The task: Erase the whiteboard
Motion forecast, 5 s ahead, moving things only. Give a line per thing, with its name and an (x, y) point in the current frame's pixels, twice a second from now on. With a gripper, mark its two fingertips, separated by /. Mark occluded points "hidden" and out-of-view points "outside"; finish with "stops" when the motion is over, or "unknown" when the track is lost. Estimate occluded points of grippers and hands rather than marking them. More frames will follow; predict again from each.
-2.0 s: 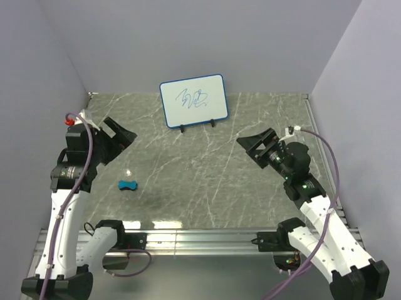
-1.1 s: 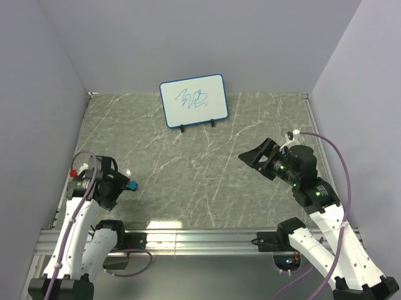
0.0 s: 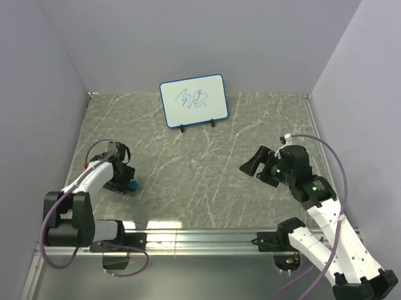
blue-framed whiteboard: (194, 101) (194, 101) (194, 101) (194, 101) (192, 102) (188, 102) (190, 102) (194, 111) (194, 128) (189, 132) (193, 135)
blue bone-shaped eraser: (128, 185) (130, 181) (133, 175) (132, 172) (133, 172) (133, 171) (135, 172) (137, 172) (139, 172) stops
robot's left gripper: (125, 192)/(131, 179) (131, 181)/(132, 180) (134, 168)/(135, 168) (132, 171)/(133, 170) (135, 172)/(136, 171) (135, 170)/(135, 170) (136, 172)/(137, 172) (138, 172)/(138, 172) (140, 171)/(141, 170) stops
robot's right gripper: (241, 167)/(256, 175) (237, 136)/(254, 144) (227, 99)/(238, 109) (223, 83)/(229, 91) (218, 89)/(222, 97) (209, 116)/(211, 120) (214, 121)/(214, 121) (218, 135)/(219, 135) (209, 159)/(210, 159) (209, 155)/(210, 155) (213, 170)/(214, 170)

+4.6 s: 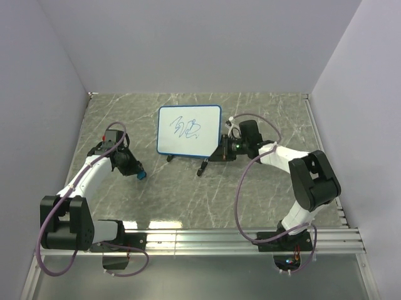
blue-framed whiteboard: (189, 131) (194, 136) (196, 139) (194, 139) (194, 139) (194, 139) (196, 138) (198, 136) (198, 135) stops
blue bone-shaped eraser: (140, 171) (142, 172) (144, 172) (145, 171) (148, 165) (161, 146) (191, 140) (203, 142) (197, 142) (191, 141) (199, 143)
robot's left gripper: (140, 170)/(141, 170) (142, 170)/(143, 169) (145, 171)/(145, 170) (145, 170)/(146, 170) (147, 167)/(148, 166) (162, 144)/(163, 144) (193, 139)/(194, 139) (207, 143)/(208, 143) (200, 141)/(201, 141) (188, 142)/(189, 142) (203, 145)/(204, 145)
robot's right gripper: (210, 159)/(211, 159) (214, 172)/(214, 172) (204, 174)/(215, 177) (220, 165)/(235, 168) (218, 144)/(228, 149) (217, 139)/(221, 141) (218, 138)/(219, 139) (220, 138)/(221, 139) (218, 136)/(219, 137) stops

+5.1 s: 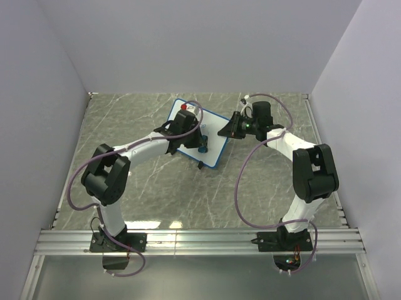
blue bone-shaped eraser: (203, 144) (181, 138) (178, 134) (202, 138) (196, 129) (186, 126) (196, 128) (207, 130) (181, 120) (181, 118) (198, 121)
robot's left gripper: (205, 145)/(205, 145) (185, 139)/(186, 139) (178, 134)/(179, 134) (207, 138)/(208, 137) (197, 131)/(198, 131) (174, 124)/(175, 124) (200, 127)/(201, 127) (209, 129)/(210, 129) (176, 117)/(177, 117) (181, 119)/(181, 119) (205, 123)/(206, 123)
robot's right gripper: (219, 134)/(220, 134) (215, 136)/(217, 136) (214, 140)/(215, 140) (215, 141)/(216, 142) (214, 142)/(215, 142) (213, 143)/(214, 143) (213, 146)/(214, 146) stops

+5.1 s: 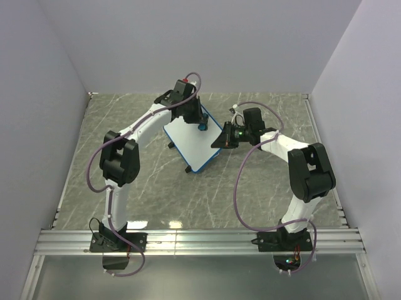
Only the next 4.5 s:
blue bone-shaped eraser: (203, 122) (186, 110) (165, 127) (147, 140) (144, 156) (153, 157) stops
robot's left gripper: (204, 122)/(204, 122) (188, 110)/(188, 110) (168, 127)/(169, 127) (147, 138)/(148, 138) (141, 157)/(146, 154) (131, 168)/(151, 159) (149, 159)/(170, 152) (135, 143)/(157, 134) (129, 145)/(151, 136) (122, 133)/(146, 125)
robot's right gripper: (212, 147)/(212, 147) (212, 147)/(212, 147) (211, 147)/(212, 147) (212, 150)/(215, 151) (215, 152)/(228, 154) (228, 157)/(242, 157) (240, 169)/(252, 167) (248, 184)/(258, 182) (249, 185)/(260, 183) (248, 181)/(259, 179)

